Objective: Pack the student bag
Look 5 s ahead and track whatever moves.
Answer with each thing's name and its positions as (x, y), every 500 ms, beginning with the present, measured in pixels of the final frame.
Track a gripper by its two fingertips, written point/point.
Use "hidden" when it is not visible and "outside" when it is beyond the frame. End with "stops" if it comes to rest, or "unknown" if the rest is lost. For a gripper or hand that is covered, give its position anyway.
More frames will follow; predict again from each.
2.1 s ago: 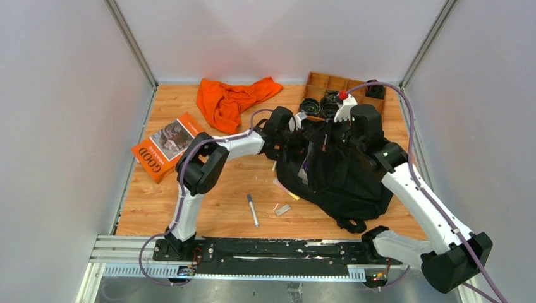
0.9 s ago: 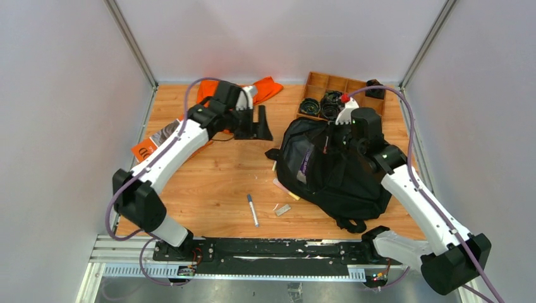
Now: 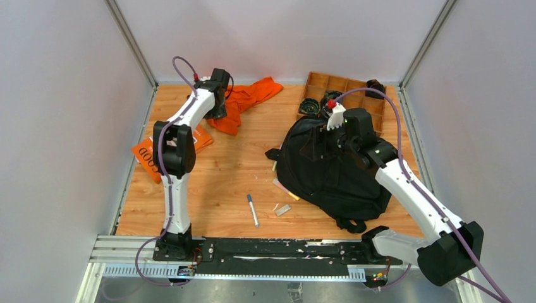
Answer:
orange book: (170, 146) (169, 147) (166, 150) (163, 153) (186, 160) (202, 168) (207, 177) (206, 177) (205, 179) (206, 185) (206, 186)
robot's left gripper: (195, 122)/(214, 118) (191, 131)/(203, 128) (190, 134)/(200, 132) (195, 135)/(195, 135) (222, 147)/(222, 147) (222, 183)/(237, 185) (219, 154)/(236, 151) (208, 152)/(223, 145) (205, 158)/(213, 154) (208, 169)/(221, 165) (213, 173)/(229, 170)

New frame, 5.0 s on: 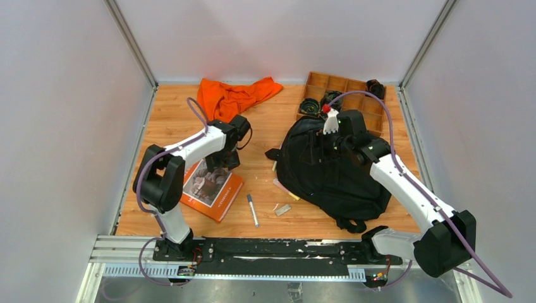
orange book: (206, 186) (206, 186) (205, 183) (207, 174) (217, 166) (222, 164) (223, 166) (225, 168) (227, 171) (229, 173) (242, 159)
robot's left gripper: (211, 172)/(228, 168) (194, 163)/(212, 157) (200, 166)/(201, 166) (225, 153)/(225, 153) (236, 147)/(236, 147) (240, 150)/(240, 150) (240, 157)/(240, 157) (242, 158)/(242, 158) (241, 158)/(242, 158) (217, 152)/(242, 155) (198, 168)/(221, 158)
robot's right gripper: (300, 158)/(314, 155) (301, 158)/(315, 154) (301, 158)/(315, 155) (301, 159)/(314, 156) (300, 158)/(315, 155) (294, 131)/(309, 131) (257, 132)/(273, 140) (244, 134)/(259, 145) (246, 141)/(252, 146) (249, 144)/(255, 148) (264, 133)/(269, 136)

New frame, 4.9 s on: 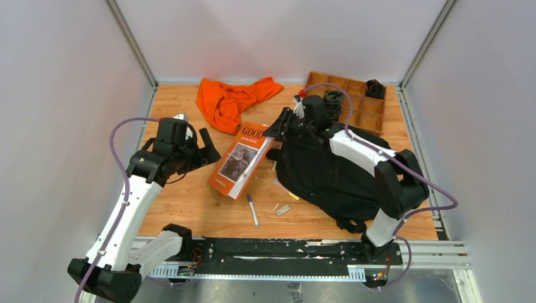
orange book: (242, 160) (244, 148) (246, 128) (244, 125) (240, 126) (238, 125) (228, 122) (213, 118) (214, 127) (229, 131) (265, 138)
robot's left gripper: (196, 165)/(220, 156) (197, 170)/(216, 155) (215, 172)/(224, 152) (218, 159)/(223, 139) (219, 153)/(222, 134) (218, 142)/(219, 134) (205, 130)/(206, 126) (191, 125)/(193, 121) (192, 138)/(195, 134) (208, 135)/(210, 131) (240, 136)/(242, 134)
robot's right gripper: (263, 134)/(268, 138) (270, 127)/(275, 130) (277, 111)/(280, 115) (277, 110)/(280, 114) (277, 110)/(278, 115) (275, 112)/(276, 118) (278, 113)/(287, 121) (283, 146)/(301, 143) (291, 151)/(292, 151) (324, 142)/(324, 142) (333, 143)/(333, 143)

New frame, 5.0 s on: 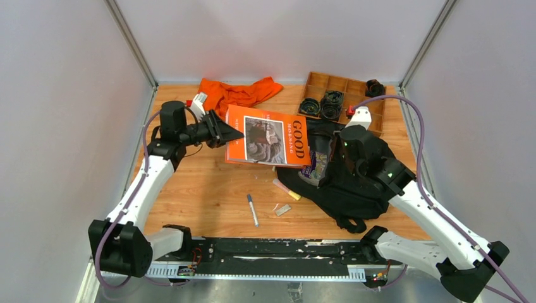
orange book: (268, 138) (276, 145) (299, 155) (323, 154) (330, 162) hidden hidden hidden hidden hidden hidden
robot's left gripper: (241, 137)/(243, 135) (251, 142)/(254, 139) (277, 148)/(280, 145) (310, 149)/(313, 147) (310, 160)/(325, 153) (290, 157)/(309, 158) (259, 152)/(279, 155) (242, 166)/(262, 168) (242, 176)/(261, 178) (245, 168)/(265, 174) (307, 179)/(325, 194)
robot's right gripper: (333, 143)/(333, 143) (337, 142)/(337, 142) (331, 142)/(331, 142) (327, 139)/(327, 139) (325, 140)/(325, 140) (327, 140)/(327, 140) (311, 145)/(311, 145) (295, 152)/(295, 152) (296, 150)/(296, 150) (310, 148)/(328, 146) (368, 162)/(382, 171)

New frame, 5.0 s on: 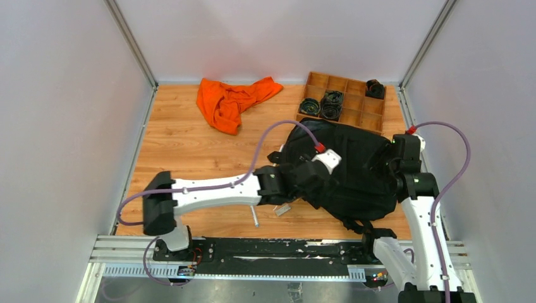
robot's left gripper: (307, 178)/(324, 193) (321, 187)/(335, 198) (324, 191)/(324, 191) (309, 180)/(309, 180) (307, 179)/(307, 179) (306, 176)/(306, 176) (303, 172)/(303, 172) (292, 157)/(292, 157) (280, 134)/(280, 134) (281, 134)/(281, 134) (283, 138)/(283, 138)
robot's right gripper: (367, 162)/(382, 171) (368, 159)/(382, 169) (364, 159)/(377, 169) (342, 168)/(356, 175) (318, 188)/(329, 184) (308, 186)/(321, 173) (305, 186)/(312, 178) (311, 180)/(311, 180) (318, 182)/(318, 182) (310, 188)/(324, 177) (281, 163)/(292, 156)

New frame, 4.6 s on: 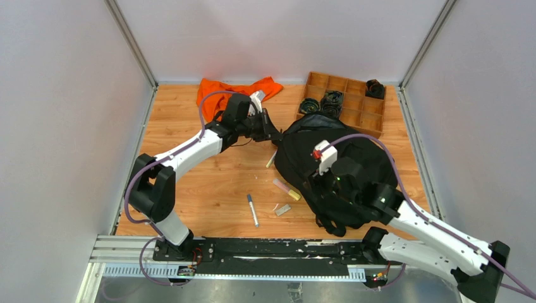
black backpack: (335, 172) (336, 173) (337, 175) (346, 177) stops
robot's left gripper: (282, 137)/(282, 137) (283, 138)/(283, 138) (286, 137)/(286, 137) (303, 133)/(303, 133) (300, 137)/(300, 137) (296, 135)/(306, 135) (278, 146)/(289, 146) (288, 158)/(297, 157) (293, 160)/(293, 160) stops
robot's right gripper: (304, 183)/(319, 172) (280, 163)/(289, 157) (292, 162)/(292, 162) (309, 170)/(309, 170) (308, 181)/(315, 174) (312, 155)/(321, 154) (302, 145)/(310, 148) (299, 141)/(305, 147) (299, 143)/(299, 143) (302, 134)/(302, 134) (306, 127)/(306, 127)

